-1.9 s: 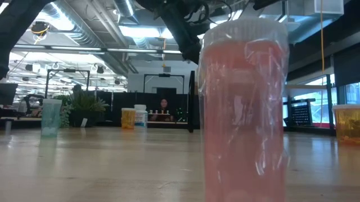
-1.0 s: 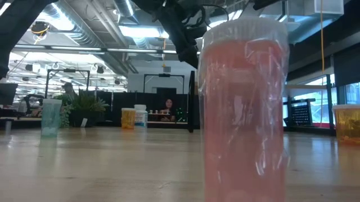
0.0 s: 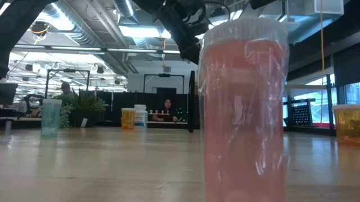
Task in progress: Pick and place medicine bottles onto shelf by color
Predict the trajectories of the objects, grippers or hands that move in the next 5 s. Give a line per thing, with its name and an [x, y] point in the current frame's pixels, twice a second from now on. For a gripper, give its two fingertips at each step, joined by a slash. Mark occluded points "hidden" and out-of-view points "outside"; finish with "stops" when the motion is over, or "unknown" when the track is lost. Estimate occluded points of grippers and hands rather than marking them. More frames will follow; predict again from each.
robot's left gripper: [204, 66]/[204, 66] [203, 67]/[203, 67] [203, 76]/[203, 76] [200, 77]/[200, 77] [200, 75]/[200, 75] [199, 63]/[199, 63] [191, 35]/[191, 35] [166, 5]/[166, 5] outside outside outside
robot's right gripper: [251, 0]/[252, 3] [250, 0]/[252, 2] [250, 0]/[252, 2] outside/[252, 2] outside/[252, 2] [251, 1]/[253, 3] outside outside outside outside outside

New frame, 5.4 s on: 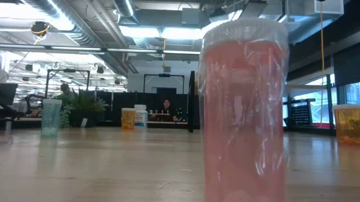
robot's right gripper: outside outside outside/[356, 7] outside/[355, 7] outside/[348, 9] outside/[345, 9] outside/[333, 14] outside/[337, 48] outside/[338, 52] stops

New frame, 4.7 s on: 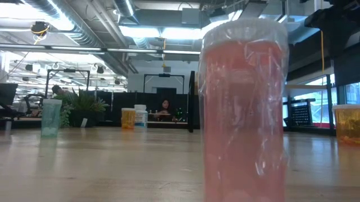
wide amber pill bottle: [349, 124] [349, 124] [349, 124] [349, 124] [349, 124] [349, 124] [349, 124] [349, 124] [350, 124] [350, 123] [343, 114]
robot's right gripper: outside/[338, 52] outside/[335, 51] outside/[337, 51] outside/[336, 55] outside/[346, 85] outside/[339, 97] outside/[340, 101] outside/[341, 108] outside/[341, 109] outside/[341, 109] [359, 114]/[343, 110]

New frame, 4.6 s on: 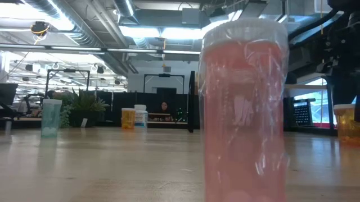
wide amber pill bottle: [350, 123] [342, 112] [333, 100] [327, 93] hidden hidden hidden hidden hidden hidden hidden
robot's left gripper: outside outside outside outside outside outside [154, 1]/[154, 1] [152, 1]/[152, 1] stops
robot's right gripper: outside/[342, 110] [359, 114]/[343, 110] [353, 106]/[338, 105] [308, 60]/[299, 67] [265, 19]/[262, 29] [235, 23]/[235, 29] [217, 39]/[217, 42] [210, 58]/[210, 59] [203, 61]/[203, 62] [203, 62]/[203, 63] [202, 67]/[203, 69]

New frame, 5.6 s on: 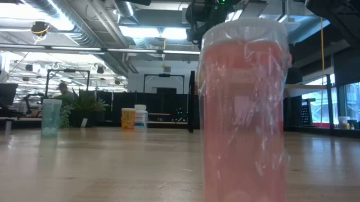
robot's left gripper: [151, 3]/[151, 3] [151, 3]/[151, 3] [150, 6]/[150, 6] [141, 35]/[141, 35] [117, 65]/[117, 65] [115, 71]/[115, 71] [117, 71]/[117, 71] [119, 82]/[119, 82] [122, 83]/[122, 83] [124, 82]/[124, 82] [121, 83]/[126, 81]
robot's right gripper: [201, 68]/[202, 68] [199, 61]/[200, 61] [206, 36]/[205, 40] outside/[214, 4] outside outside [227, 14]/[230, 12] [228, 21]/[229, 18] [221, 19]/[225, 17] [210, 14]/[216, 13] [207, 12]/[213, 12]

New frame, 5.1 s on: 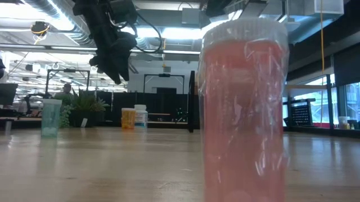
small amber pill bottle: [128, 118] [128, 118] [128, 118] [128, 118] [128, 118] [128, 118] [128, 118] [128, 106] [128, 95] [153, 80] [187, 65]
robot's left gripper: [120, 84]/[127, 81] [122, 98]/[135, 96] [124, 107]/[138, 107] [124, 114]/[138, 115] [123, 113]/[137, 115] [125, 113]/[134, 115] [125, 114]/[133, 115] [124, 101]/[131, 101] [125, 89]/[130, 87] [144, 70]/[148, 65] [196, 60]/[199, 55]
robot's right gripper: [207, 12]/[213, 12] [207, 12]/[213, 12] [207, 12]/[213, 12] [205, 11]/[212, 11] [203, 9]/[210, 12] [204, 5]/[208, 13] [204, 5]/[208, 13] [204, 5]/[208, 13] [202, 0]/[204, 8] outside outside

